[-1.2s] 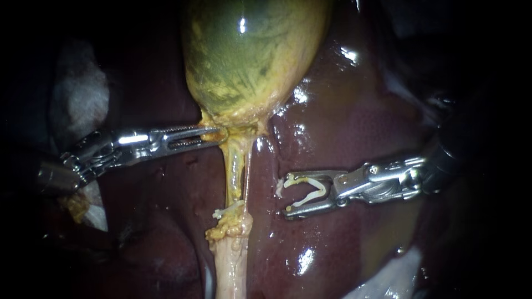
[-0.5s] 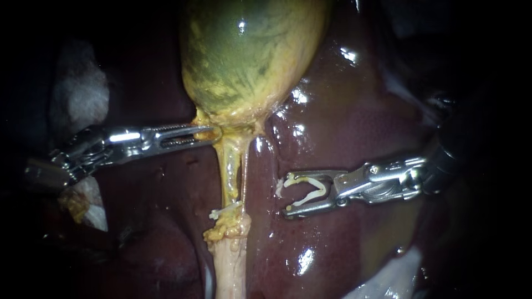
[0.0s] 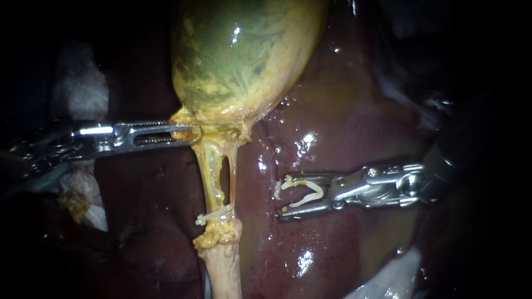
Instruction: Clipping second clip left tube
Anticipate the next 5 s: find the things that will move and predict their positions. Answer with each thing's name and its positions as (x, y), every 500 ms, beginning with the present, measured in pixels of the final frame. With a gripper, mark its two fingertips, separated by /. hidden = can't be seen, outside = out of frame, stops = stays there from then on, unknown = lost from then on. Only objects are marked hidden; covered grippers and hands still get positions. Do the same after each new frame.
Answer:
white surgical clip: (303, 193) (282, 200) (265, 203) (253, 201) (242, 199) (238, 195) (231, 194) (226, 196) stops
left gripper: (199, 130)/(199, 137) (200, 132)/(201, 139) (202, 133)/(203, 140) (203, 134)/(204, 141) (204, 135)/(205, 143) (207, 136)/(208, 143) (209, 137)/(209, 144) stops
right gripper: (284, 179)/(278, 217) (263, 186)/(255, 220) (246, 190)/(237, 221) (237, 189)/(226, 218) (228, 187)/(216, 214) (227, 184)/(214, 209) (221, 184)/(207, 207) (214, 188)/(200, 209) (214, 195)/(201, 213) (211, 199)/(203, 212) (208, 201)/(204, 208)

